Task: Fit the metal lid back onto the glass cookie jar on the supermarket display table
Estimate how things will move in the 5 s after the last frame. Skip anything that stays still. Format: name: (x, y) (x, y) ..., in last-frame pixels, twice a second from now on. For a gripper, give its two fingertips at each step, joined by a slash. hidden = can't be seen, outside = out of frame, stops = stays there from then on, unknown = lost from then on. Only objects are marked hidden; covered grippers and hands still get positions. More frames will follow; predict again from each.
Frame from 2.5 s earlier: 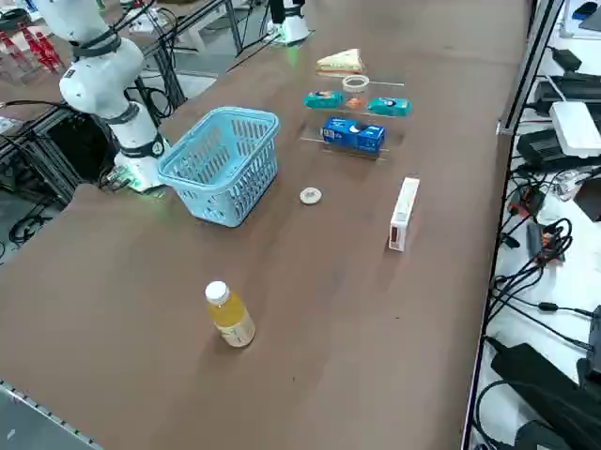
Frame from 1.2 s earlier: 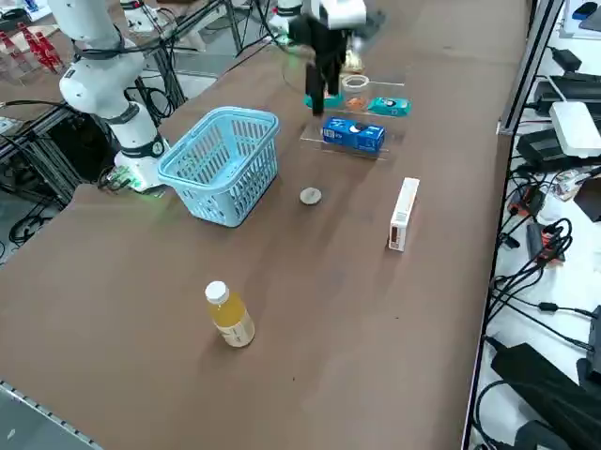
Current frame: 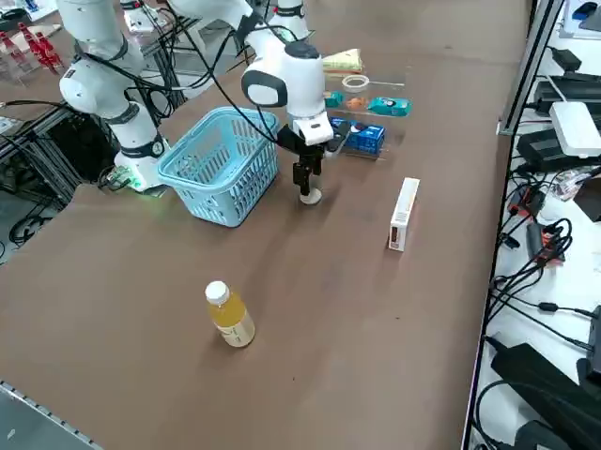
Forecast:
small round silver lid: (311, 196) (311, 196) (311, 196) (311, 196) (311, 196) (312, 195) (321, 181) (333, 152) (345, 111) (357, 70) (357, 73)
gripper: (305, 194)/(318, 175) (303, 198)/(315, 179) (302, 200)/(314, 180) (301, 201)/(313, 182) (304, 200)/(312, 187) (308, 197)/(312, 191) (314, 193)/(318, 187) (334, 133)/(338, 127) (348, 80)/(353, 76) (354, 70)/(360, 67) (357, 75)/(362, 71)

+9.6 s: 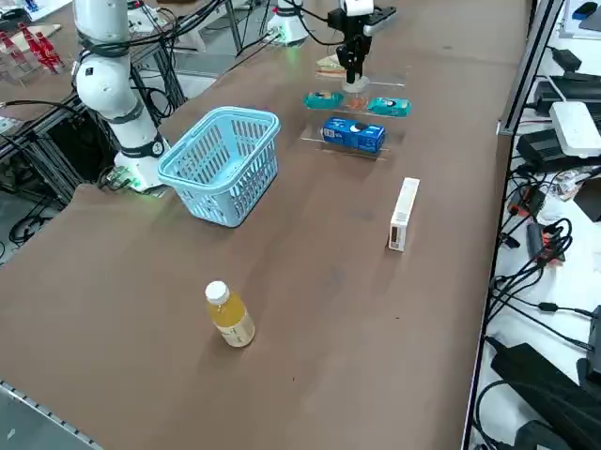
gripper: (353, 82)/(358, 78) (352, 82)/(357, 79) (352, 82)/(358, 79) (348, 87)/(361, 77) (349, 82)/(362, 72) (348, 62)/(364, 51) (340, 45)/(361, 31) (300, 32)/(322, 17) (254, 28)/(273, 11) (268, 30)/(286, 13) (286, 33)/(303, 17)

